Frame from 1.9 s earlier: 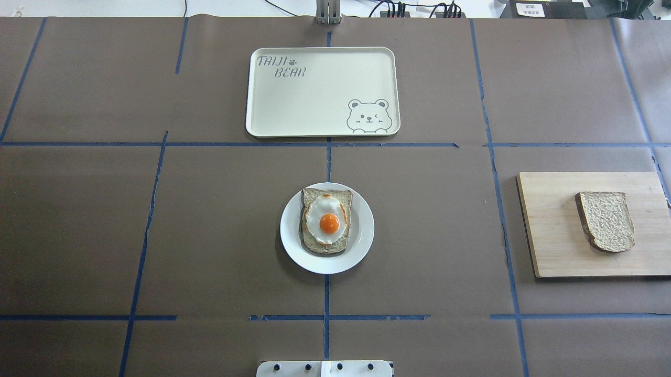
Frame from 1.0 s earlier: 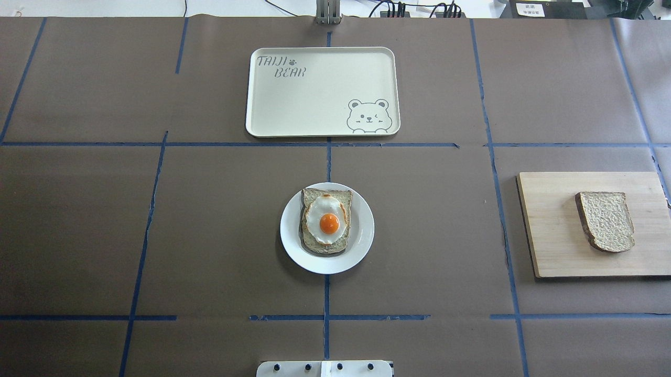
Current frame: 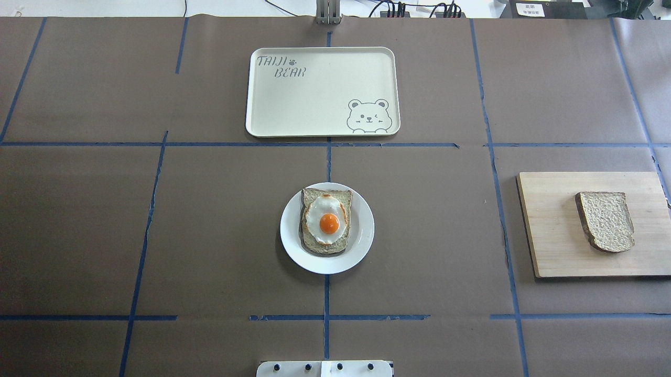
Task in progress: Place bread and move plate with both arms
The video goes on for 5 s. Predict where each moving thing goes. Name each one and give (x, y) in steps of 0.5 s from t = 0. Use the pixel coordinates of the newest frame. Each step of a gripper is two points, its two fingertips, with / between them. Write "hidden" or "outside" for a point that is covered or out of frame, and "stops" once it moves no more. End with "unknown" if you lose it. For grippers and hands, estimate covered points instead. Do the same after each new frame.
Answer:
plain bread slice: (606, 221) (606, 221) (606, 221) (606, 221) (606, 221) (606, 221) (607, 221) (608, 221) (609, 220) (602, 218) (587, 202)
robot's right gripper: outside outside (645, 195)/outside (626, 208)/(663, 209) (619, 213)/(654, 214) (616, 216)/(648, 218) (614, 220)/(640, 221) (620, 219)/(634, 220) (625, 219)/(630, 220) (623, 216)/(625, 216) (620, 199)/(621, 199)

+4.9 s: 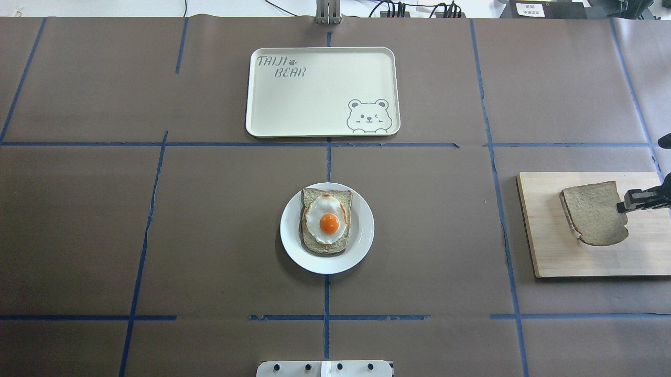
plain bread slice: (594, 214) (570, 173) (481, 151) (356, 172) (330, 213) (328, 221) stops
robot's left gripper: outside outside outside outside outside outside outside outside outside outside (47, 135)/(76, 124)
robot's right gripper: (619, 207)/(621, 207) (610, 176)/(611, 176) (509, 135)/(510, 136) (380, 171)/(381, 171) (345, 216)/(346, 217) (349, 224)/(350, 224) (341, 222)/(345, 222) (333, 208)/(354, 212) (359, 166)/(393, 178) (413, 123)/(451, 136) (480, 121)/(522, 119)

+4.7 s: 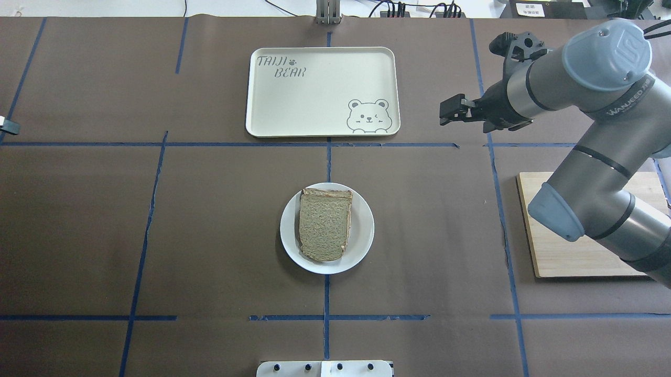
plain bread slice: (325, 224) (325, 224) (325, 224) (325, 224) (325, 224) (325, 224) (325, 224) (326, 225) (328, 226) (337, 222) (339, 181)
white round plate: (327, 228) (327, 228) (327, 228) (327, 228) (327, 228) (327, 228) (327, 228) (328, 228) (330, 228) (337, 226) (339, 185)
bread slice with fried egg: (326, 221) (326, 221) (326, 221) (326, 221) (326, 221) (326, 221) (326, 221) (326, 221) (328, 220) (335, 218) (336, 179)
robot's left gripper: outside/(16, 134) (90, 139)/(118, 123) (172, 171)/(192, 147) (218, 213)/(233, 195) (255, 227)/(267, 216) (275, 233)/(285, 223) (283, 238)/(293, 229) (293, 241)/(301, 233) (300, 243)/(307, 237) (309, 239)/(311, 238) (312, 211)/(313, 210)
robot's right gripper: (442, 121)/(481, 128) (512, 121)/(555, 113) (586, 122)/(629, 109) (632, 133)/outside (641, 133)/outside (651, 141)/outside (653, 144)/outside (656, 146)/outside (657, 147)/outside (662, 147)/outside (669, 146)/outside

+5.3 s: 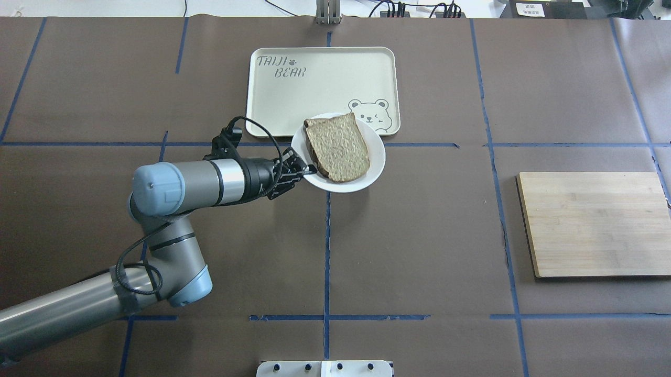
plain bread slice: (338, 148) (325, 105) (316, 77) stops
white round plate: (338, 152) (324, 110) (315, 83) stops
bread slice with fried egg: (334, 148) (321, 106) (312, 79) stops
robot's left gripper: (314, 169)/(315, 168) (305, 112)/(306, 110) (304, 105)/(305, 103) (286, 110)/(291, 98) (224, 118)/(249, 89) (100, 127)/(144, 116) outside/(8, 116) outside outside outside outside

